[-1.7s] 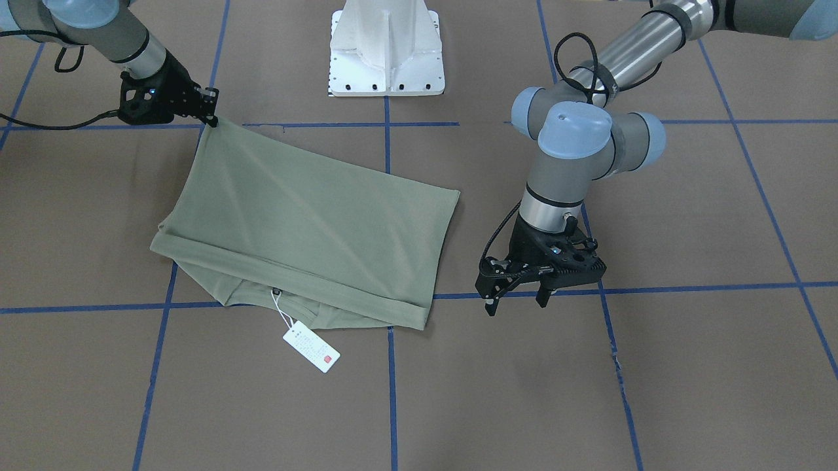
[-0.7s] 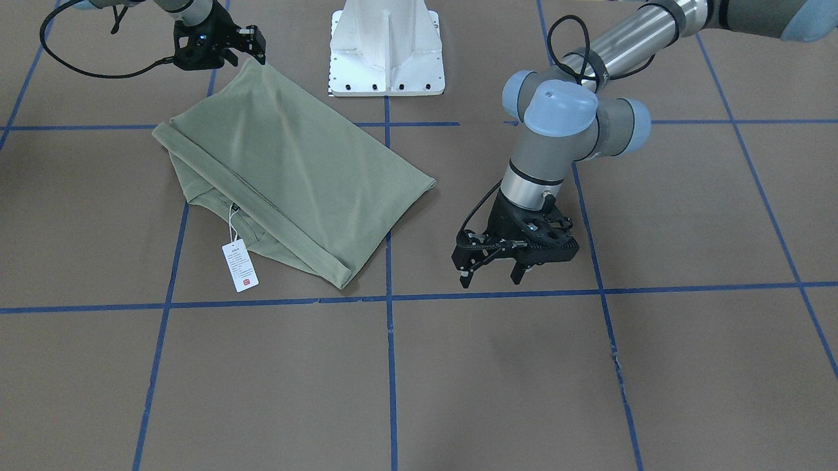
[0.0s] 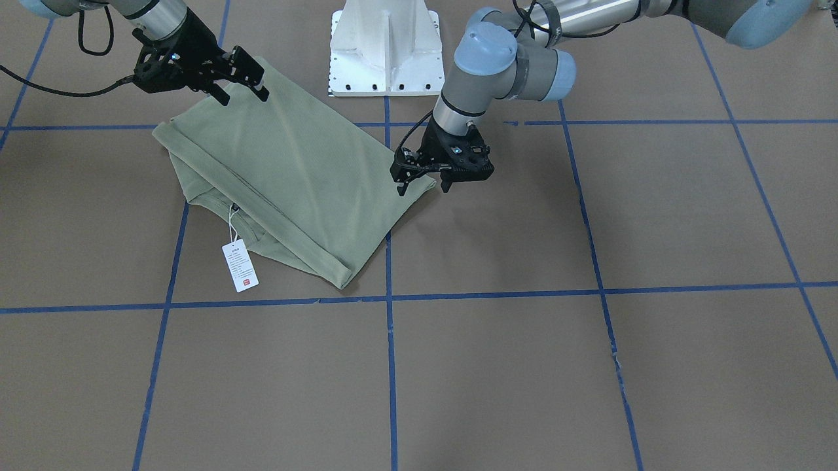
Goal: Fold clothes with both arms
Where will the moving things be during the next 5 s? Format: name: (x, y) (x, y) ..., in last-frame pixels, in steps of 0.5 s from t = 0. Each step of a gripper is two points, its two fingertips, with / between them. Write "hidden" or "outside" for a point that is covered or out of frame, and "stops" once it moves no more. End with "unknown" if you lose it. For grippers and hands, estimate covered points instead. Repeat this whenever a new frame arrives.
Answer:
olive green shirt with white tag: (289, 177) (289, 177) (289, 177) (291, 178) (304, 185) (328, 204) (369, 239) (379, 260) (388, 279) (392, 287) (392, 287)
robot's left gripper: (442, 191)/(402, 194) (436, 178)/(400, 184) (435, 185)/(404, 190) (427, 190)/(414, 192) (424, 194)/(423, 195) (464, 240)/(463, 240) (494, 301)/(493, 301) (495, 376)/(493, 376) (470, 403)/(468, 403) (494, 408)/(456, 410) (522, 356)/(469, 354)
robot's right gripper: (266, 100)/(230, 104) (261, 109)/(225, 112) (261, 109)/(225, 112) (260, 110)/(224, 113) (259, 112)/(222, 115) (258, 112)/(222, 115) (259, 112)/(223, 115) (263, 112)/(227, 116) (267, 114)/(231, 118) (266, 122)/(229, 125) (289, 146)/(246, 147)

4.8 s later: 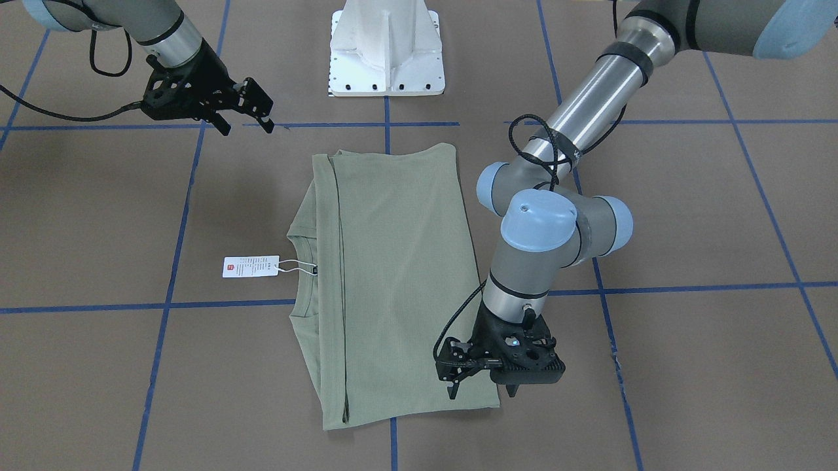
robot's left gripper: (507, 392)/(453, 393) (532, 303)/(479, 296) (521, 232)/(468, 221) (522, 229)/(470, 219) (519, 228)/(467, 218) (515, 226)/(464, 216) (507, 222)/(456, 212) stops
robot's right gripper: (272, 132)/(231, 134) (309, 161)/(264, 162) (339, 172)/(295, 174) (346, 176)/(303, 179) (335, 174)/(293, 175) (323, 174)/(279, 176) (291, 175)/(247, 178) (298, 174)/(252, 178) (326, 183)/(281, 189) (334, 197)/(291, 203) (336, 202)/(293, 209)

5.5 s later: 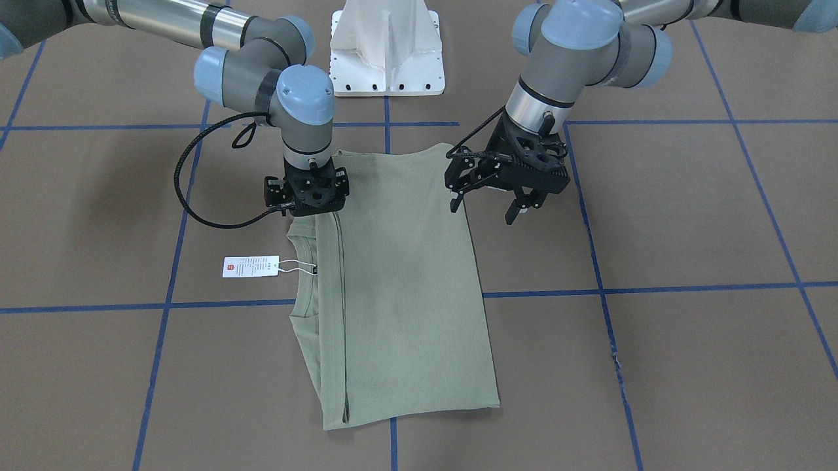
robot's left gripper: (505, 222)/(455, 210) (504, 222)/(454, 210) (505, 222)/(455, 210) (505, 222)/(455, 210) (505, 222)/(455, 211) (503, 221)/(453, 210) (502, 221)/(451, 209) (502, 221)/(452, 209) (504, 218)/(453, 206) (502, 205)/(449, 189) (502, 202)/(449, 186)
robot's right gripper: (329, 206)/(286, 213) (323, 208)/(279, 214) (323, 207)/(279, 213) (323, 206)/(279, 213) (325, 205)/(281, 211) (317, 208)/(273, 214) (280, 217)/(233, 223) (282, 220)/(233, 226) (312, 250)/(264, 259) (327, 279)/(279, 290) (330, 288)/(283, 299)

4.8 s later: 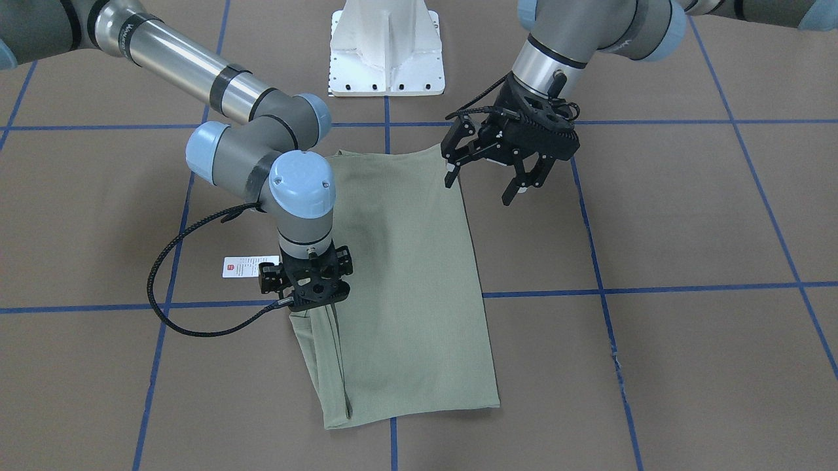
robot's left gripper: (502, 203)/(449, 186) (502, 202)/(449, 185) (501, 201)/(449, 184) (500, 200)/(448, 183) (500, 200)/(447, 183) (502, 201)/(449, 184) (500, 185)/(455, 175) (482, 159)/(448, 160) (462, 151)/(431, 157) stops
robot's right gripper: (331, 284)/(283, 295) (329, 290)/(281, 301) (325, 293)/(277, 304) (311, 300)/(262, 312) (279, 313)/(228, 328) (301, 313)/(249, 329) (306, 256)/(253, 269) (308, 187)/(256, 197) (312, 178)/(260, 186) stops

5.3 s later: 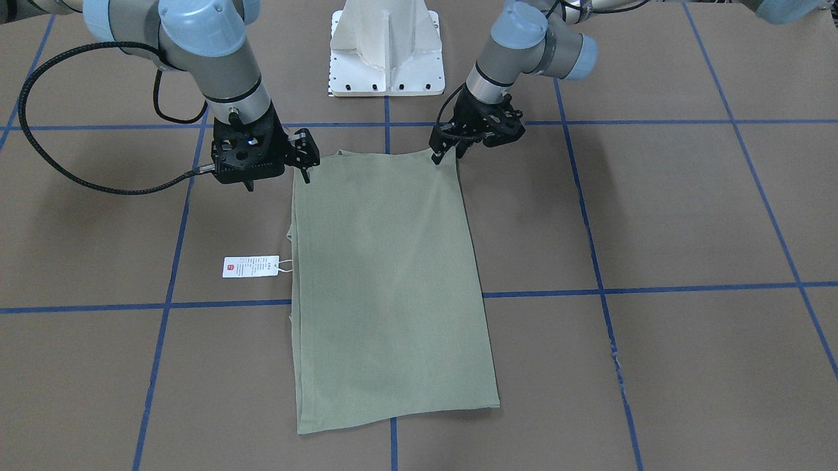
robot's left gripper: (457, 157)/(434, 162) (450, 159)/(437, 162) (441, 157)/(440, 158) (437, 148)/(435, 148) (435, 144)/(433, 144) (431, 143)/(429, 143) (429, 142)/(428, 142) (428, 142)/(426, 142) (428, 143)/(427, 143) (428, 142)/(427, 143) (427, 132)/(425, 132)
robot's right gripper: (306, 180)/(255, 188) (304, 181)/(253, 189) (303, 181)/(252, 188) (323, 160)/(275, 160) (325, 145)/(283, 137) (320, 152)/(281, 142) (334, 157)/(296, 147) (335, 162)/(297, 151) (328, 162)/(308, 156) (322, 161)/(320, 160) (330, 149)/(329, 149)

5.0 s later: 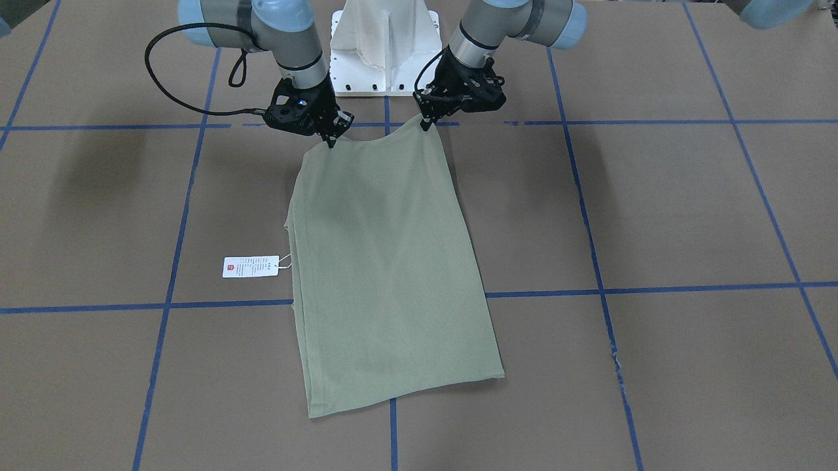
olive green shirt with white tag: (389, 272) (391, 245) (392, 219) (394, 224) (396, 243) (398, 260) stops
robot's left gripper: (426, 129)/(424, 129) (422, 82)/(420, 82) (436, 73)/(433, 73) (441, 112)/(439, 112) (457, 175)/(455, 176) (457, 220)/(455, 220) (476, 274)/(463, 278) (513, 289)/(474, 302) (562, 288)/(518, 295) (666, 289)/(617, 287) (821, 279)/(758, 266)
robot's right gripper: (331, 146)/(330, 146) (336, 97)/(334, 97) (336, 88)/(335, 88) (335, 135)/(333, 135) (339, 206)/(337, 206) (351, 260)/(349, 259) (358, 283)/(355, 282) (374, 297)/(338, 280) (393, 275)/(349, 261) (349, 266)/(297, 262) (172, 263)/(109, 269)

